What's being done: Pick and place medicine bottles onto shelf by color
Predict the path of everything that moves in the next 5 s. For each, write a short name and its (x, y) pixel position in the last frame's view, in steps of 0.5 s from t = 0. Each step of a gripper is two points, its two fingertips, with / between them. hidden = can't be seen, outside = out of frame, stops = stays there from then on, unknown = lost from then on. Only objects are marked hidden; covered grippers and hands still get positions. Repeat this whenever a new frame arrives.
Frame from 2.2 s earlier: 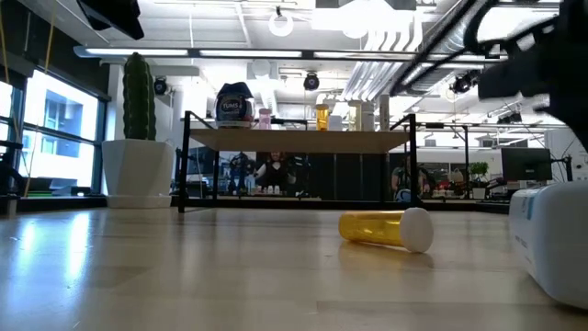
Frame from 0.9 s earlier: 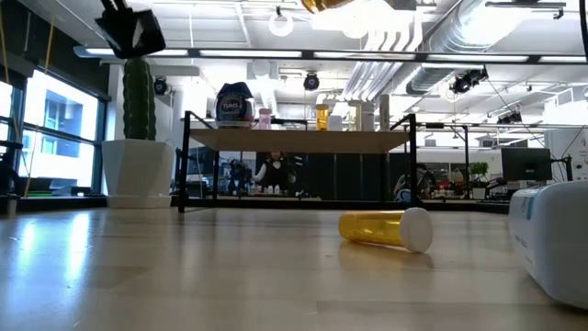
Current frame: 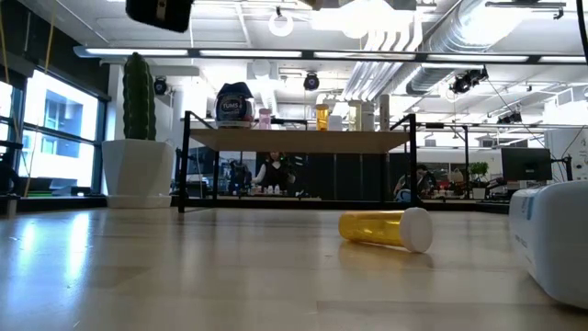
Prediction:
wide amber pill bottle: (304, 0) (308, 1) (289, 0) (290, 1) (291, 1) (293, 3) (293, 8) hidden (311, 0) (309, 3) (306, 4)
robot's left gripper: outside outside outside outside outside outside (281, 20)/outside outside (321, 3)/outside (315, 15)/outside (310, 13)/outside

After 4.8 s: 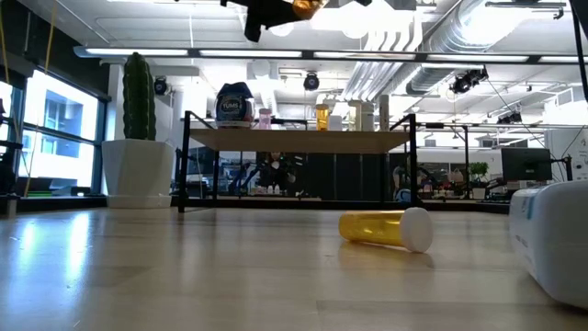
wide amber pill bottle: (308, 6) (304, 3) (302, 1) (302, 1) (303, 1) (307, 11) (311, 24) (310, 56) (301, 101) (302, 116) (304, 119)
robot's left gripper: (312, 14)/outside (308, 5)/outside (308, 5)/outside (310, 2)/outside (309, 4)/outside (308, 12)/outside (291, 28)/(307, 11) (255, 47)/(270, 34) (232, 62)/(246, 51) stops
robot's right gripper: outside outside outside outside outside outside (316, 7)/(323, 22) (304, 43)/(312, 52) (294, 93)/(302, 100) (295, 112)/(303, 117) (297, 118)/(305, 122)

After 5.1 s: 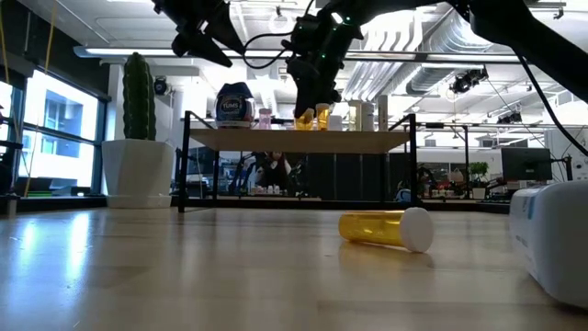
robot's left gripper: (231, 66)/(244, 55) (231, 66)/(243, 56) (232, 65)/(243, 56) (228, 69)/(238, 59) (230, 64)/(238, 50) (229, 64)/(239, 49) (224, 59)/(237, 36) (189, 33)/outside (164, 9)/outside (154, 19)/outside (146, 12)/outside
robot's right gripper: (297, 118)/(305, 122) (296, 114)/(308, 122) (293, 95)/(306, 103) (301, 49)/(312, 61) (320, 48)/(326, 62) (350, 24)/(356, 46) outside/(406, 22) outside outside outside/(535, 54) outside

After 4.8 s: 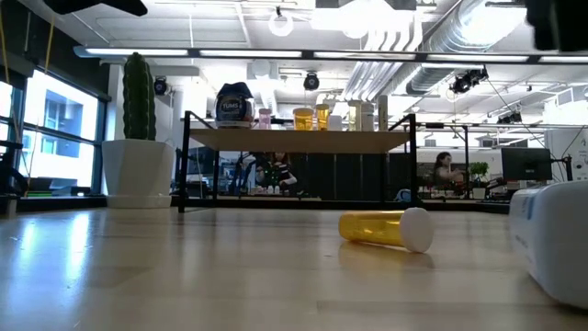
robot's left gripper: (146, 12)/outside (145, 13)/outside (149, 12)/outside (153, 32)/outside (149, 32)/outside (165, 31)/outside outside outside stops
robot's right gripper: outside/(571, 56) outside outside outside outside outside outside outside (467, 48)/outside (479, 148)/outside (496, 195)/outside

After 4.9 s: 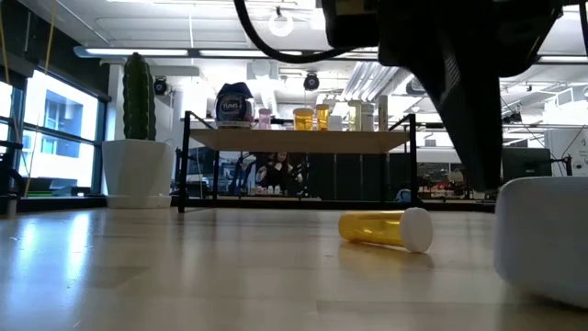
white bottle with blue label: (559, 240) (547, 239) (537, 236) (541, 234) (544, 232) (543, 230) (440, 129) (302, 24) hidden hidden hidden
robot's right gripper: (494, 192)/outside (469, 245)/outside (444, 241)/outside (461, 238)/outside (478, 235)/outside (502, 234)/outside (413, 152)/(492, 159) outside/(318, 25) outside outside outside

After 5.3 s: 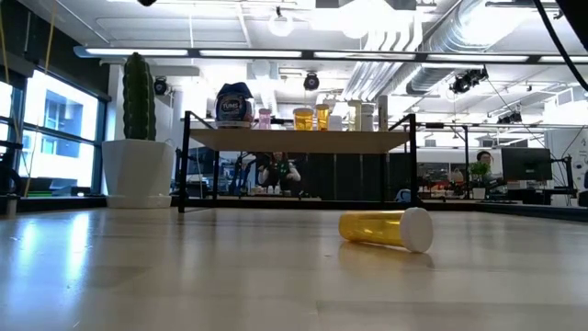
white bottle with blue label: hidden (198, 0) (187, 4) (176, 8) (184, 9) (191, 9) hidden hidden hidden hidden hidden
robot's left gripper: outside outside outside outside (156, 18)/outside (167, 10)/outside outside outside outside outside outside
robot's right gripper: outside outside outside outside/(209, 3) outside outside outside outside outside outside outside

